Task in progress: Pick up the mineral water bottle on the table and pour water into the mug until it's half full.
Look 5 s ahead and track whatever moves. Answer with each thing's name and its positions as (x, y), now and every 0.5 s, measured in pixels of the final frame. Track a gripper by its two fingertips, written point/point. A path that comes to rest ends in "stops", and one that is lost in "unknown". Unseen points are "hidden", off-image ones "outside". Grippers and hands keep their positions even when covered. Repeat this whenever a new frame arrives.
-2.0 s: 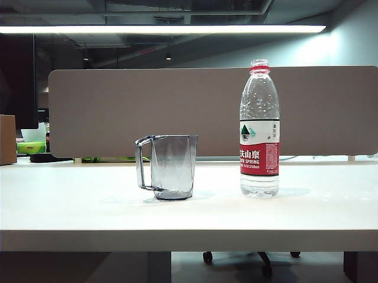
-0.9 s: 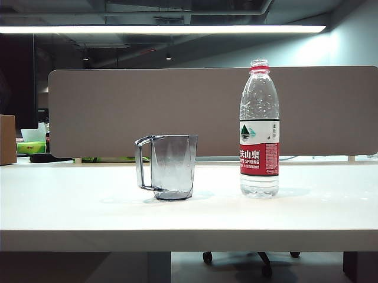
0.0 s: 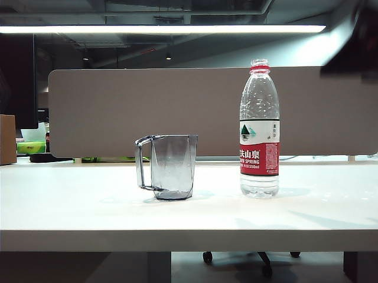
clear water bottle with red and white label: (260, 130) (260, 130) (260, 130) (260, 130) (260, 129) (261, 125) (262, 111) (261, 95) (269, 95) (271, 94) (267, 96)
robot's right gripper: (332, 72)/(377, 75) (296, 141)/(343, 142) (258, 152)/(297, 154) (240, 146)/(277, 149) (251, 148)/(266, 150) (257, 145)/(273, 141) (266, 130)/(276, 116) (277, 115)/(280, 98) (287, 111)/(284, 95) (290, 109)/(287, 92) (289, 106)/(285, 88)

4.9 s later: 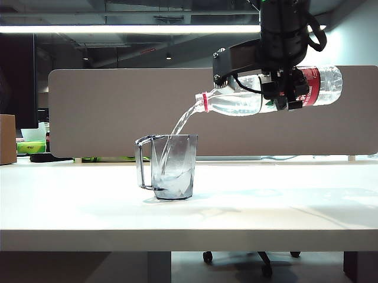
clear water bottle with red and white label: (270, 94) (250, 109) (243, 124) (233, 129) (230, 130) stops
robot's right gripper: (290, 106)/(285, 89) (274, 113)/(274, 95) (233, 139)/(252, 135) (216, 155)/(256, 158) (270, 104)/(286, 107) (311, 50)/(311, 50) (282, 12)/(282, 13) outside (376, 63)/(377, 63) outside outside

